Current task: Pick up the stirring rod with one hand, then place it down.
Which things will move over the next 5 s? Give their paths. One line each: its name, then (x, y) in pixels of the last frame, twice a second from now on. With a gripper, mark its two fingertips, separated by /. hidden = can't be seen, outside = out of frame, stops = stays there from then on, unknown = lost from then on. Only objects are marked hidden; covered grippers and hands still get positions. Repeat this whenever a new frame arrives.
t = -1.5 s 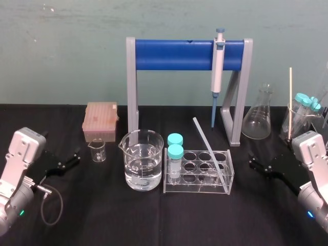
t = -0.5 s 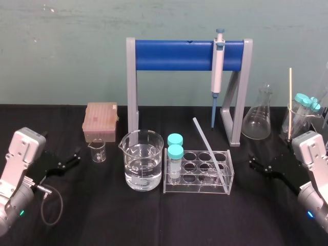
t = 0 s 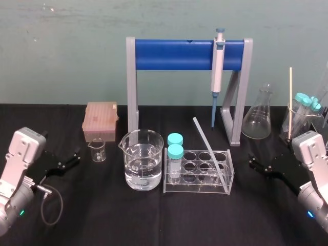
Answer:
white stirring rod: (211, 155) (211, 155) (211, 155) (211, 155) (211, 155) (211, 155) (211, 155) (211, 155) (211, 155) (211, 155) (215, 136)
robot's right gripper: (249, 154)/(277, 139) (249, 154)/(277, 139) (244, 149)/(272, 134) (216, 139)/(240, 120) (193, 138)/(211, 122) (186, 143)/(203, 129) (185, 144)/(202, 130) (187, 142)/(201, 131) (191, 139)/(197, 134) (195, 138)/(196, 136) (200, 120)/(202, 119)

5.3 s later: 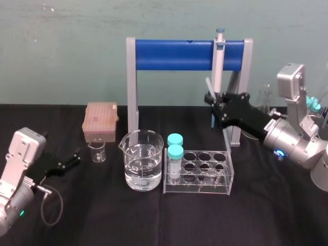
white stirring rod: (219, 116) (229, 90) (231, 97) (233, 102) stops
robot's right gripper: (205, 95)/(207, 93) (220, 71)/(222, 69) (225, 84)/(227, 82) stops

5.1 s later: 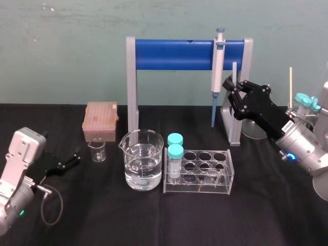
white stirring rod: (233, 101) (232, 103) (227, 119) (222, 128) (218, 136) (215, 143) (213, 147) (212, 149) (210, 154) stops
robot's right gripper: (225, 82)/(227, 81) (224, 85)/(226, 83) (216, 101)/(218, 99) (208, 110)/(209, 108) (206, 118)/(207, 116) (201, 128)/(202, 127) (199, 133)/(200, 131) (198, 133)/(200, 130) (193, 136)/(202, 125) (191, 141)/(205, 121) (199, 104)/(218, 83)

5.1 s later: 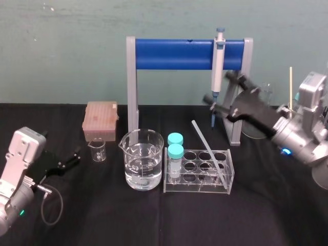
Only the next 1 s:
robot's right gripper: (208, 94)/(230, 73) (230, 117)/(254, 105) (230, 128)/(253, 117)

